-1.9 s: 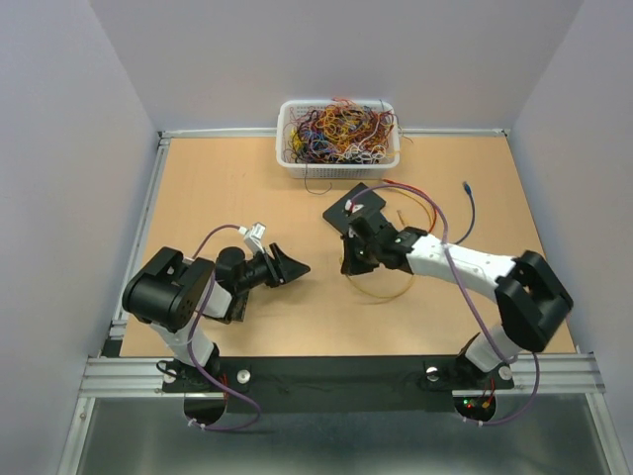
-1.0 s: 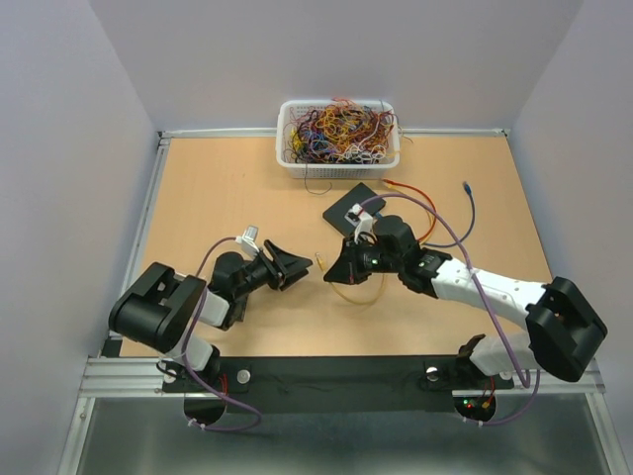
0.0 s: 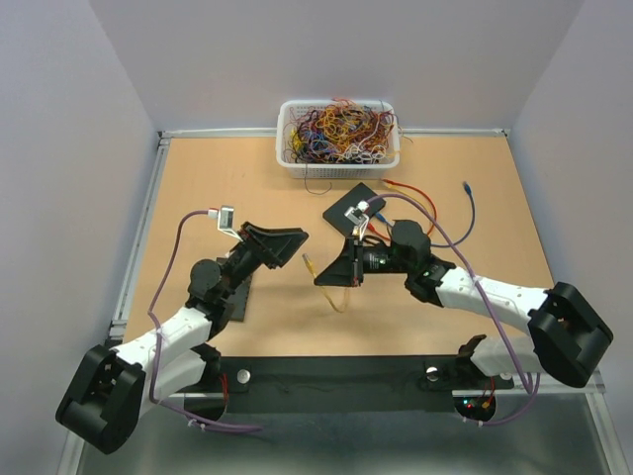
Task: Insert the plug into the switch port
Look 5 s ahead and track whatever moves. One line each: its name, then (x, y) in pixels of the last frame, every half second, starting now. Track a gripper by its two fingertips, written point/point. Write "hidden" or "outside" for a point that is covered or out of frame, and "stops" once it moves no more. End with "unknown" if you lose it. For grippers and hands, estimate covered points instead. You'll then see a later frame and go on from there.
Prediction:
short yellow network cable: (334, 285) (320, 287) (318, 287) (315, 284) (305, 283) (302, 269) (292, 274) stops
robot's left gripper: (300, 228)/(306, 232) (300, 228)/(304, 235) (305, 236)/(308, 242) (307, 241)/(307, 242) (304, 239)/(304, 239) (294, 229)/(295, 229) (293, 235)/(294, 235) stops
robot's right gripper: (314, 283)/(314, 283) (311, 283)/(311, 283) (306, 278)/(306, 278) (303, 274)/(303, 274) (302, 273)/(302, 271) (300, 243)/(306, 240) (298, 258)/(306, 254) (292, 260)/(300, 254) stops

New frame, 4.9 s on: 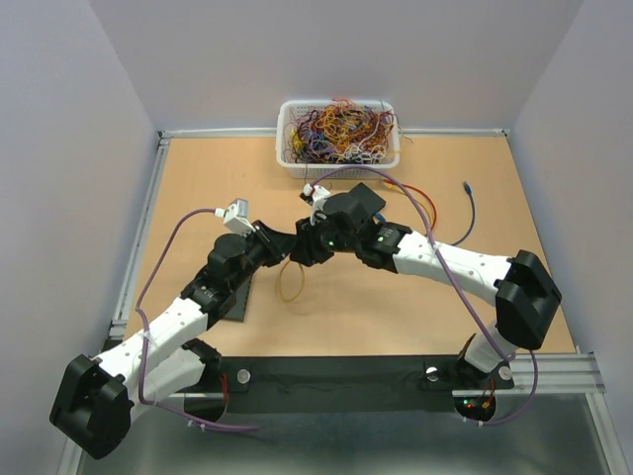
short yellow network cable: (292, 274) (292, 274) (292, 274) (294, 276) (337, 270) (367, 273) (351, 289) (333, 297) (320, 300) (318, 304) (336, 307)
black network switch: (228, 290) (228, 290) (228, 290) (228, 290) (228, 290) (228, 290) (228, 290) (229, 290) (229, 289) (233, 286) (257, 282)
robot's left gripper: (295, 236)/(296, 235) (295, 236)/(296, 236) (295, 236)/(296, 236) (294, 236)/(299, 234) (292, 246)/(303, 241) (276, 250)/(292, 243) (225, 257)/(242, 243) (194, 273)/(209, 253) (211, 271)/(221, 256) (219, 265)/(229, 252) (269, 252)/(279, 242)
robot's right gripper: (289, 258)/(297, 252) (290, 256)/(296, 252) (290, 255)/(297, 251) (294, 254)/(297, 252) (337, 235)/(339, 234) (360, 219)/(363, 217) (319, 272)/(321, 270) (292, 305)/(294, 303) (259, 293)/(260, 292) (264, 295)/(266, 294) (288, 298)/(290, 296)

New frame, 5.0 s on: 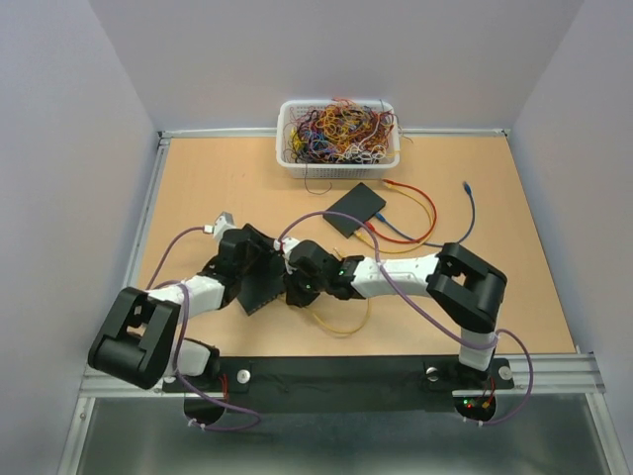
short yellow network cable: (336, 307) (376, 297) (383, 299) (382, 302) (384, 297) stops
black network switch: (257, 282) (296, 257) (304, 252) (303, 252) (305, 252) (305, 251) (305, 250) (305, 249) (305, 248) (309, 245) (311, 243)
robot's left gripper: (269, 252)/(279, 242) (309, 253)/(318, 243) (299, 253)/(309, 244) (282, 239)/(294, 233) (292, 238)/(304, 235) (294, 237)/(305, 235) (294, 236)/(305, 233) (294, 235)/(305, 233) (295, 234)/(306, 232) (299, 231)/(311, 230) (301, 230)/(313, 229)
robot's right gripper: (288, 298)/(290, 296) (326, 269)/(329, 268) (335, 275)/(337, 274) (332, 276)/(334, 275) (328, 269)/(330, 267) (328, 269)/(330, 268) (327, 270)/(329, 269) (326, 270)/(329, 268) (326, 269)/(328, 268) (327, 269)/(329, 268) (330, 265)/(332, 264)

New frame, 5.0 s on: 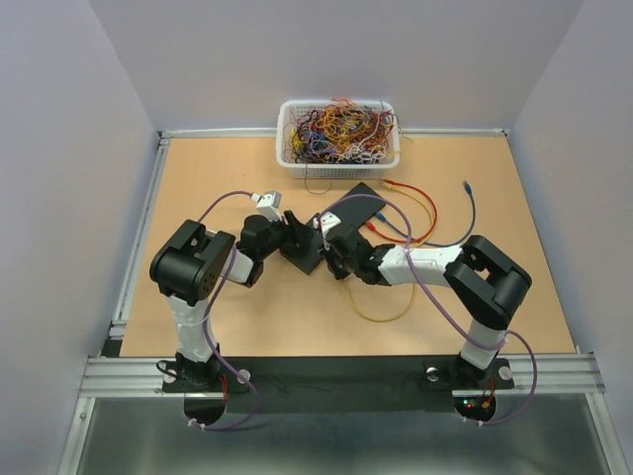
short yellow network cable: (385, 295) (389, 291) (393, 288) (395, 284) (397, 286) (400, 292) (401, 297) (402, 300) (403, 301) (408, 295) (413, 289)
black network switch: (311, 243) (312, 242) (313, 239) (314, 234) (319, 234) (326, 240) (330, 245) (331, 250) (330, 253) (331, 246) (332, 242)
black network switch: (355, 208) (356, 207) (358, 205) (361, 203) (364, 203) stops
red network cable: (408, 214) (408, 213) (411, 211) (414, 206) (418, 204) stops
blue network cable: (439, 224) (441, 222) (443, 219) (446, 214) (449, 210) stops
yellow network cable: (402, 222) (404, 220) (406, 218) (409, 214) (413, 212) stops
robot's left gripper: (301, 230)/(313, 229) (304, 230)/(315, 230) (307, 228)/(317, 228) (307, 222)/(318, 223) (311, 222)/(321, 222) (324, 230)/(334, 231) (329, 233)/(340, 235) (330, 238)/(343, 239) (325, 241)/(338, 241) (323, 235)/(337, 234) (322, 231)/(336, 230)
robot's right gripper: (330, 265)/(332, 264) (335, 260)/(336, 258) (335, 257)/(337, 255) (332, 252)/(334, 250) (335, 252)/(337, 250) (345, 262)/(347, 261) (344, 264)/(353, 258) (346, 269)/(360, 259) (345, 270)/(363, 258) (348, 260)/(367, 247) (350, 254)/(369, 242)

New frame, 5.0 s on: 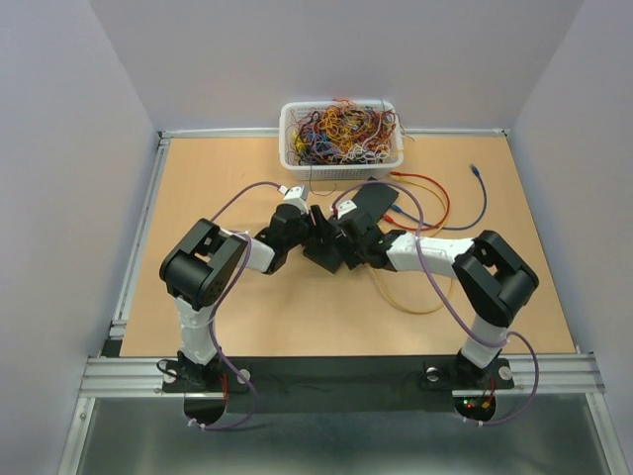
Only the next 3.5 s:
black network switch: (332, 242) (339, 252) stops
robot's left gripper: (322, 231)/(336, 230) (329, 238)/(343, 238) (313, 240)/(328, 238) (295, 215)/(312, 214) (250, 210)/(272, 209) (223, 216)/(248, 214) (219, 216)/(243, 213) (218, 216)/(242, 213)
robot's right gripper: (350, 254)/(369, 242) (336, 257)/(362, 241) (336, 250)/(364, 235) (365, 239)/(399, 231) (393, 240)/(429, 236) (417, 240)/(455, 242) stops

